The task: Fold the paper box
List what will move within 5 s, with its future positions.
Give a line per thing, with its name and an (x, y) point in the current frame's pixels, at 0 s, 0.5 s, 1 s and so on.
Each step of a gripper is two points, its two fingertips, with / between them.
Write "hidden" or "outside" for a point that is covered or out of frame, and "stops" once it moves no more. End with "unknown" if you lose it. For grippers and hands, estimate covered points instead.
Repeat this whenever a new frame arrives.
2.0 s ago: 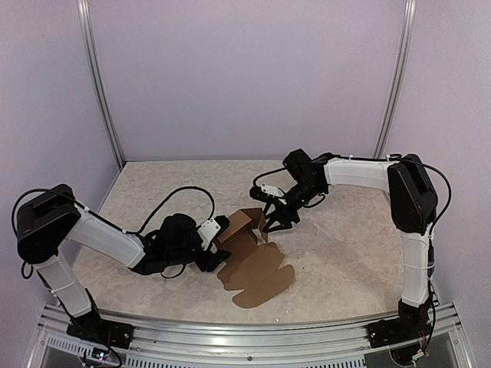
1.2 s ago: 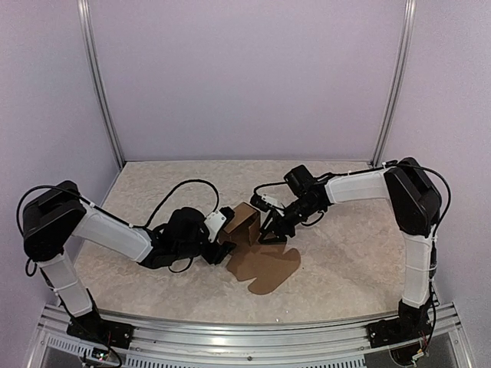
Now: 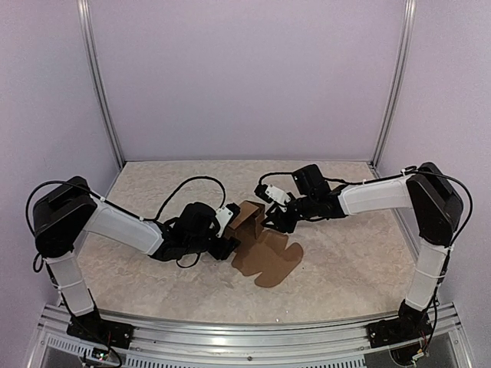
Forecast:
brown cardboard box: (262, 245) (262, 245) (261, 245) (260, 246) (261, 247) (264, 241) (268, 239) (271, 239) (271, 243) stops
robot's left gripper: (224, 231)/(239, 243) (225, 231)/(239, 243) (224, 230)/(238, 242) (223, 230)/(237, 242) (226, 232)/(238, 244) (227, 231)/(241, 239) (231, 230)/(247, 238) (235, 224)/(252, 232) (220, 223)/(239, 234) (228, 198)/(244, 203) (236, 210)/(251, 213)
robot's right gripper: (263, 224)/(267, 214) (260, 220)/(266, 207) (253, 218)/(257, 208) (251, 224)/(254, 211) (248, 219)/(251, 208) (250, 217)/(254, 212) (253, 211)/(254, 210) (252, 211)/(255, 207) (251, 226)/(253, 222) (253, 226)/(255, 222) (255, 226)/(257, 222)

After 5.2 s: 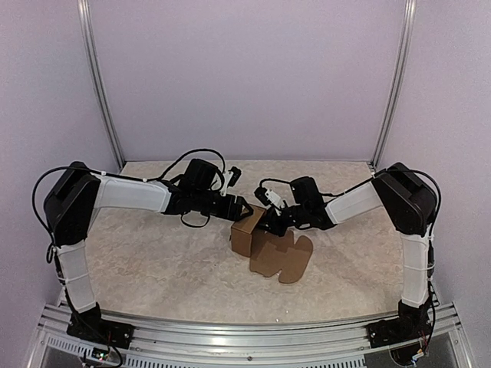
brown cardboard box: (270, 245) (270, 245) (270, 244) (268, 245) (266, 246) (264, 248) (275, 243) (294, 248) (307, 256) (305, 259) (302, 259)
robot's left gripper: (236, 209)/(251, 212) (216, 208)/(231, 208) (214, 219)/(226, 215) (229, 222)/(240, 218) (232, 222)/(242, 218) (232, 221)/(241, 216) (219, 224)/(230, 219) (210, 230)/(223, 226) (206, 234)/(219, 230) (210, 236)/(223, 233) (213, 238)/(225, 235)
robot's right gripper: (255, 225)/(257, 221) (253, 224)/(256, 219) (250, 221)/(252, 217) (248, 223)/(250, 220) (246, 222)/(247, 220) (244, 224)/(245, 224) (254, 222)/(255, 221) (276, 238)/(276, 237) (293, 256)/(294, 251) (283, 253)/(284, 246) (286, 258)/(287, 250)

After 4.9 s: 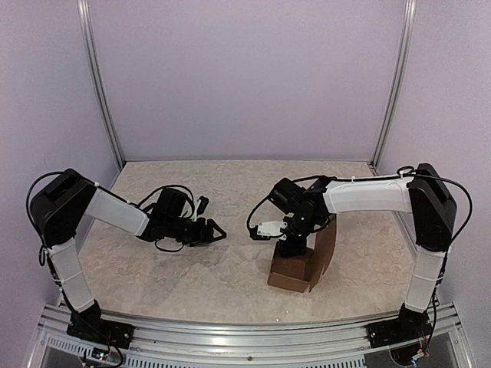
brown cardboard box: (302, 259) (300, 259) (302, 259) (304, 261) (308, 264) (306, 251) (306, 251) (306, 251) (308, 251) (309, 249) (311, 247)
robot's left gripper: (213, 238)/(225, 235) (214, 238)/(226, 235) (214, 238)/(226, 235) (215, 238)/(227, 235) (216, 240)/(229, 237) (214, 233)/(227, 232) (251, 243)/(262, 252) (257, 256)/(262, 260) (272, 257)/(277, 262) (273, 259)/(279, 264) (254, 237)/(269, 249)
robot's right gripper: (283, 256)/(284, 248) (290, 254)/(291, 247) (294, 257)/(295, 253) (295, 255)/(295, 254) (293, 253)/(293, 251) (281, 235)/(281, 221) (320, 177)/(326, 161) (354, 207)/(354, 207) (317, 248)/(317, 247) (310, 255)/(310, 255) (327, 227)/(330, 224)

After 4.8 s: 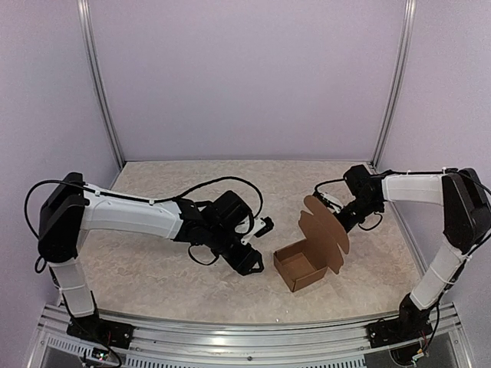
brown cardboard box: (311, 247) (311, 247) (311, 247) (313, 247) (314, 248) (313, 244) (306, 248) (302, 252) (300, 250) stops
robot's left gripper: (249, 257)/(262, 270) (271, 222)/(285, 232) (277, 240)/(284, 245) (280, 241)/(291, 250) (268, 246)/(281, 255) (262, 225)/(276, 236) (258, 221)/(272, 239) (277, 226)/(282, 235) (279, 233)/(282, 237) (279, 232)/(281, 236) (276, 232)/(278, 234)
robot's right gripper: (320, 237)/(322, 235) (347, 203)/(352, 195) (349, 215)/(354, 206) (348, 203)/(355, 190) (326, 226)/(329, 208) (321, 218)/(321, 218) (313, 217)/(313, 217) (310, 221)/(310, 220) (309, 218)/(309, 218) stops

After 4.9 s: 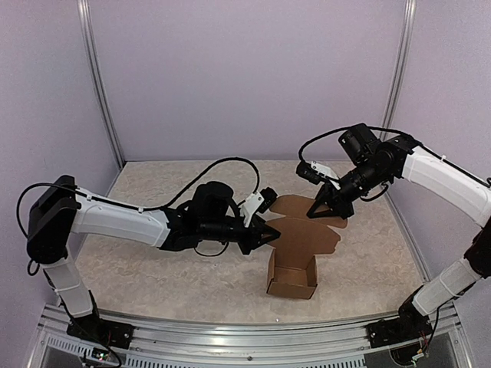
brown cardboard box: (300, 247) (301, 241) (301, 245) (297, 248) (293, 253) (296, 259) (300, 265) (296, 264) (302, 265) (299, 264) (297, 262)
robot's left gripper: (277, 232)/(279, 235) (283, 227)/(285, 228) (280, 224)/(297, 238) (221, 214)/(229, 226) (255, 227)/(258, 238) (253, 224)/(256, 235) (272, 245)/(271, 261) (260, 243)/(259, 258) (270, 244)/(266, 260) (263, 245)/(260, 259) (272, 247)/(266, 262)
robot's right gripper: (309, 215)/(309, 215) (309, 213)/(309, 212) (310, 214)/(310, 213) (307, 219)/(307, 219) (304, 223)/(304, 223) (304, 227)/(304, 226) (303, 226)/(303, 225) (303, 225)/(303, 225) (304, 226)/(303, 225) (308, 225)/(307, 225) (308, 226)/(308, 225)

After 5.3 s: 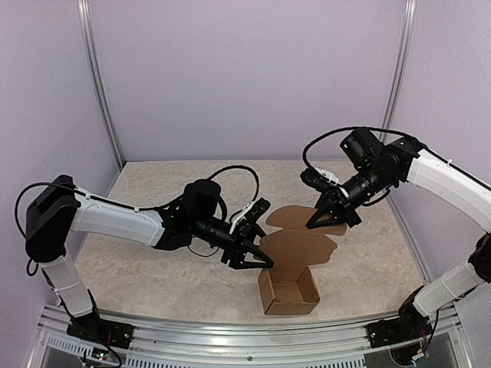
brown cardboard box: (296, 261) (295, 257) (295, 255) (297, 253) (300, 249) (293, 241) (289, 252) (288, 260) (288, 261) (287, 259) (287, 257)
robot's left gripper: (277, 251)/(272, 265) (259, 241)/(261, 260) (258, 237)/(258, 244) (265, 254)/(265, 260) (276, 239)/(281, 245) (267, 230)/(283, 248) (215, 206)/(221, 223) (257, 239)/(257, 252) (239, 222)/(240, 235) (263, 244)/(261, 259) (273, 244)/(271, 256)
robot's right gripper: (308, 225)/(308, 225) (307, 221)/(307, 221) (308, 227)/(308, 226) (306, 229)/(306, 228) (306, 215)/(306, 214) (304, 210)/(304, 209) (300, 225)/(299, 225) (299, 228)/(299, 227) (299, 229)/(299, 228) stops

